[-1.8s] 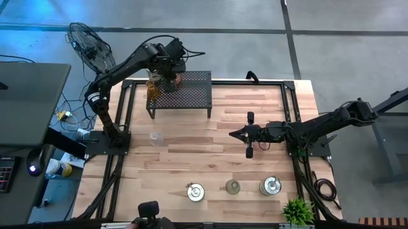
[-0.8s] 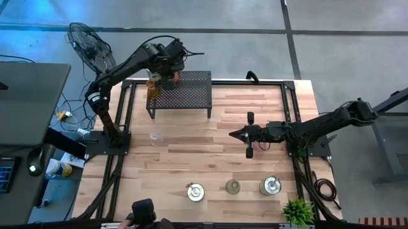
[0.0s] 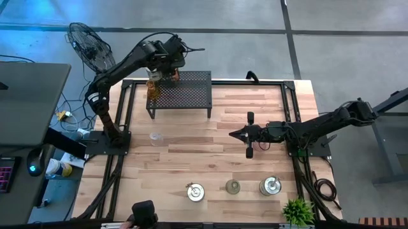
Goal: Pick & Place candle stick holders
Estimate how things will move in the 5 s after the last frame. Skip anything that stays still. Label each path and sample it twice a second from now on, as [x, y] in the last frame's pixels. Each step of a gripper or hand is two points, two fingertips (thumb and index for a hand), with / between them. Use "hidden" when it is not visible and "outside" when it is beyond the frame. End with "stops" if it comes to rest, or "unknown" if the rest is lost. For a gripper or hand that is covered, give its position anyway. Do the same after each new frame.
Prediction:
human hand: [135, 226]/[131, 221] [152, 222]/[149, 216] [150, 216]/[147, 209] [148, 216]/[145, 209] [147, 217]/[144, 209] outside outside outside outside outside outside
robot's left gripper: [171, 67]/[171, 70] [185, 67]/[186, 69] [183, 64]/[183, 65] [180, 66]/[180, 66] [179, 66]/[179, 66] [181, 65]/[181, 65] [195, 94]/[195, 94] [185, 139]/[185, 139] [184, 151]/[184, 151] [163, 137]/[163, 138] [156, 131]/[159, 137]

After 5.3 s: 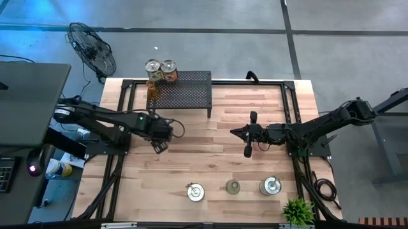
robot's left gripper: [155, 133]/[159, 139] [154, 136]/[155, 139] [167, 137]/[167, 138] [172, 105]/[173, 106] [169, 89]/[169, 90] [168, 85]/[168, 85] stops

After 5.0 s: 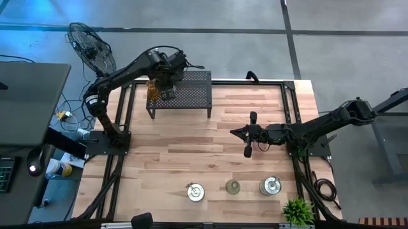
robot's left gripper: [167, 83]/[167, 85] [167, 82]/[168, 86] [169, 83]/[170, 87] [168, 83]/[169, 87] [166, 80]/[168, 87] [168, 78]/[170, 86] [165, 74]/[167, 79] [165, 77]/[165, 77] [166, 80]/[166, 80] [166, 80]/[166, 81] [178, 91]/[178, 91]

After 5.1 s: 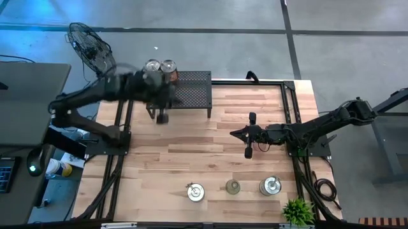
dark-labelled can with silver lid: [196, 192] [196, 192] [196, 192] [195, 189] [195, 181] [194, 172] [194, 160] [194, 147] [194, 137] hidden hidden
robot's left gripper: [183, 101]/[183, 101] [188, 144]/[188, 144] [186, 173]/[186, 174] [198, 178]/[197, 185] [195, 183]/[195, 184] [197, 164]/[197, 164] [198, 138]/[198, 138] [196, 128]/[196, 129] [191, 124]/[191, 129] [199, 146]/[199, 148] [199, 136]/[200, 143]

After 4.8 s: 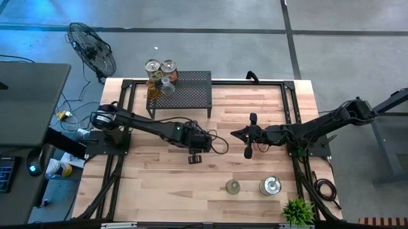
dark-labelled can with silver lid: hidden hidden hidden hidden [197, 93] [191, 80] [189, 77] [189, 76] [187, 74] [186, 72] [185, 71]
human hand: outside outside outside outside outside [162, 228]/[159, 223] [161, 227]/[157, 221] [160, 226]/[156, 220] [160, 224]/[155, 218] [160, 223]/[153, 217] [159, 223]/[152, 216]
robot's left gripper: [200, 140]/[200, 145] [196, 137]/[197, 142] [195, 142]/[195, 142] [196, 135]/[196, 135] [192, 94]/[192, 94] [189, 79]/[189, 79] [189, 76]/[189, 76] [188, 75]/[188, 75] [187, 73]/[187, 73] [186, 71]/[186, 74] [185, 70]/[185, 72]

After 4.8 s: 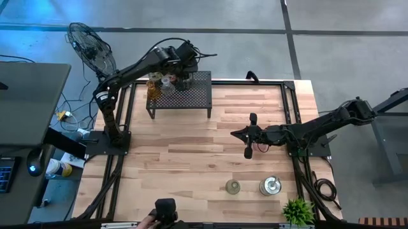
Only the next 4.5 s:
robot's left gripper: [186, 71]/[186, 73] [186, 69]/[186, 71] [189, 75]/[189, 78] [199, 129]/[199, 129] [187, 155]/[187, 155] [184, 157]/[184, 157] [183, 156]/[183, 157] [183, 156]/[183, 156] [183, 151]/[183, 151] [183, 147]/[183, 147]
robot's right gripper: [230, 133]/[230, 133] [230, 133]/[230, 133] [230, 134]/[230, 134] [230, 133]/[230, 133] [238, 138]/[238, 138] [263, 143]/[266, 140] [260, 142]/[262, 138] [261, 143]/[263, 140] [246, 139]/[247, 138] [209, 114]/[210, 112]

